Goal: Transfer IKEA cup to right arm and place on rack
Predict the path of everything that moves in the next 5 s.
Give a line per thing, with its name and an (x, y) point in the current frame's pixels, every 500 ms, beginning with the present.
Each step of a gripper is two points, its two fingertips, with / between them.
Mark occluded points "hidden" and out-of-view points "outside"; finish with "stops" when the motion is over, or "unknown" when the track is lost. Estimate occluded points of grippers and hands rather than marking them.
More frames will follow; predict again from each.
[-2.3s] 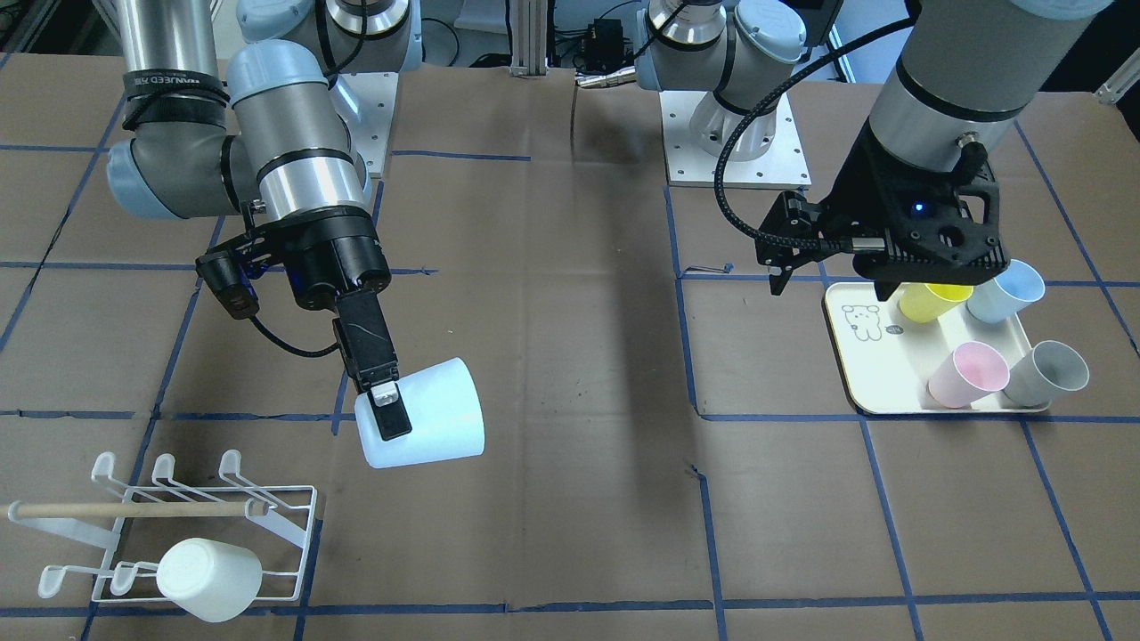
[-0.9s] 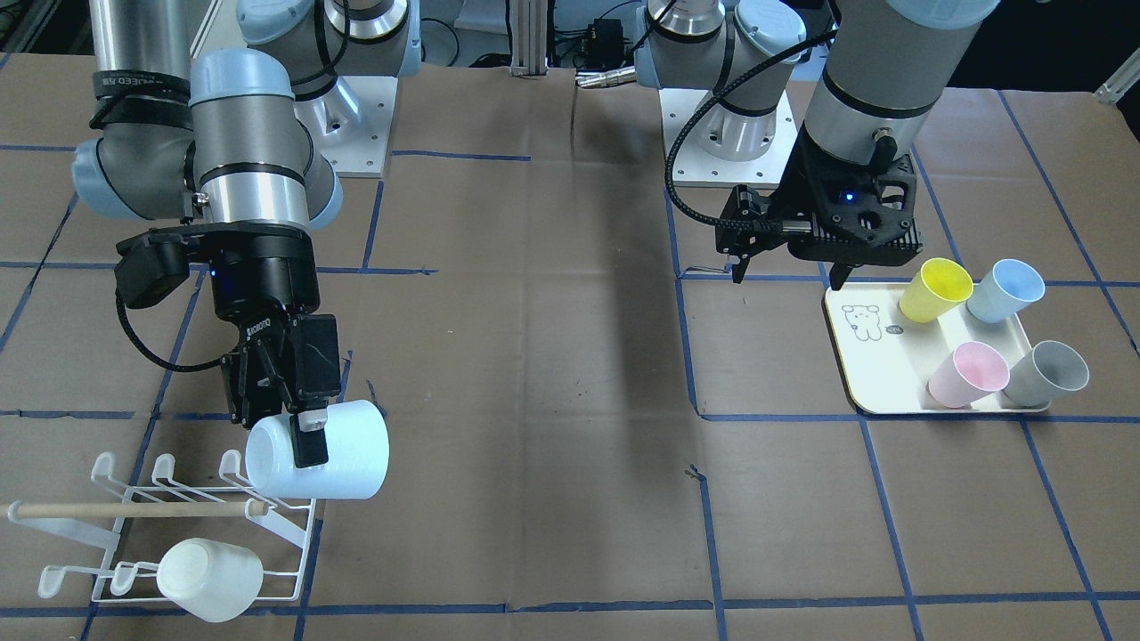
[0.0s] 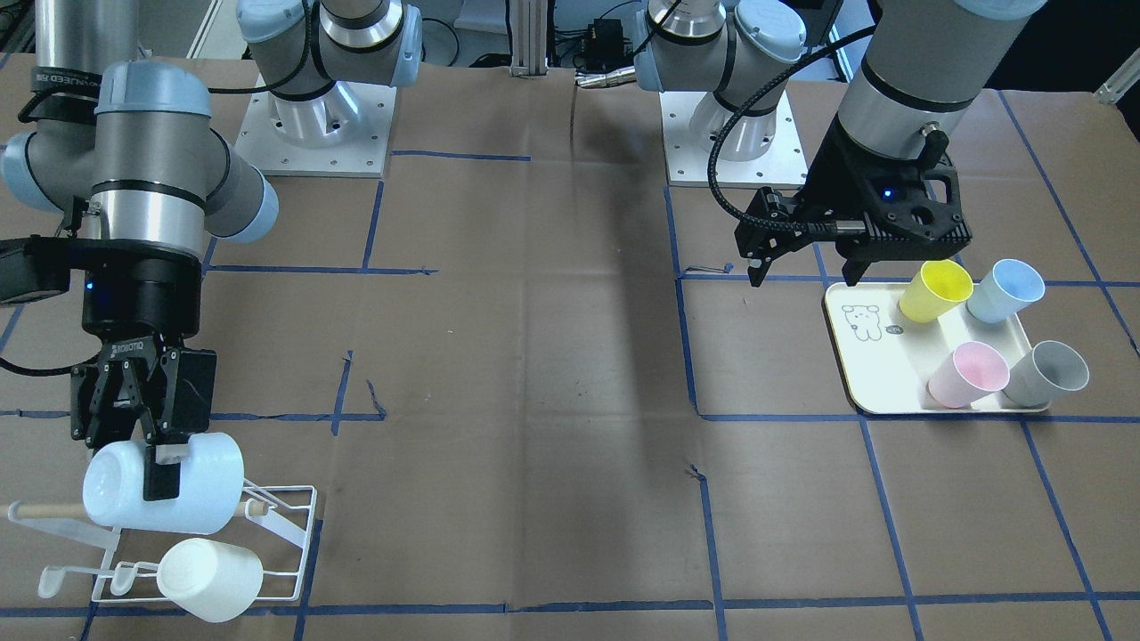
pale blue cup: (164, 483) (88, 491) (25, 497) (0, 499) (0, 504) (0, 509) (0, 520) (2, 534) (5, 548) (8, 562) (11, 568)
robot's right gripper: (154, 499)/(106, 499) (82, 508)/(31, 500) outside outside outside outside outside outside outside outside outside

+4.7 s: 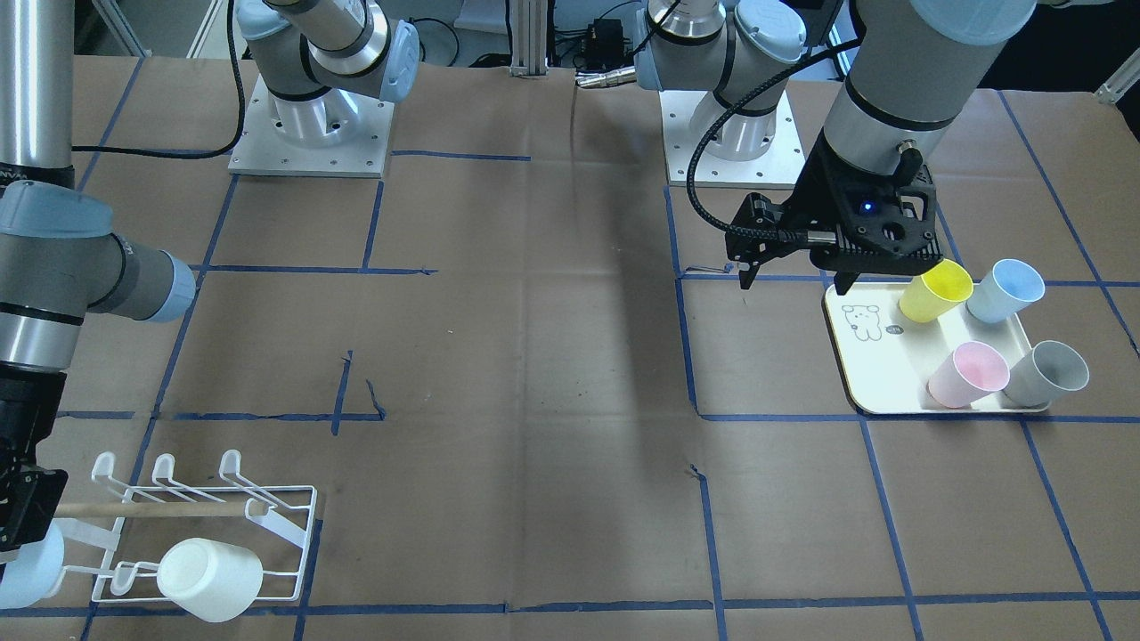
pale blue cup: (9, 568) (13, 569) (17, 570) (20, 570) (24, 570) (30, 570) (42, 573) (58, 580) (70, 584) stops
robot's right gripper: outside outside outside outside outside outside (9, 599)/outside (9, 599)/outside (21, 593)/outside (6, 593)/outside outside

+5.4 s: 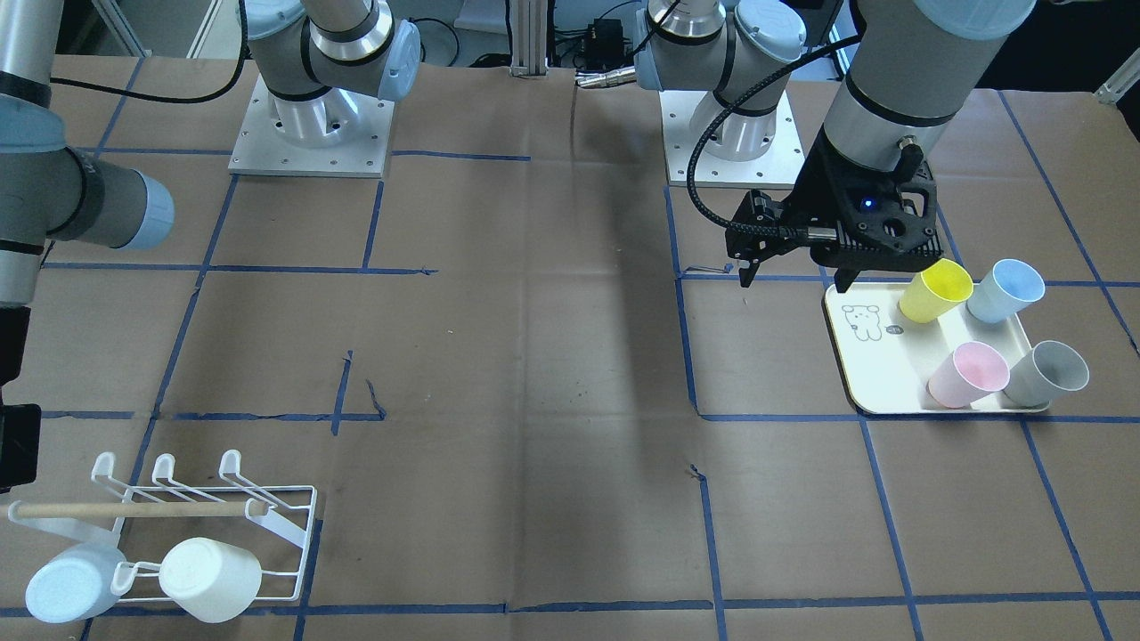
robot's right gripper: outside (35, 491)/outside (86, 464)/(7, 441) (132, 443)/(51, 420) (201, 413)/(118, 394) (236, 398)/(152, 382) (277, 363)/(195, 349) (308, 335)/(227, 324) (327, 276)/(243, 267) (327, 236)/(243, 228) (328, 225)/(244, 216)

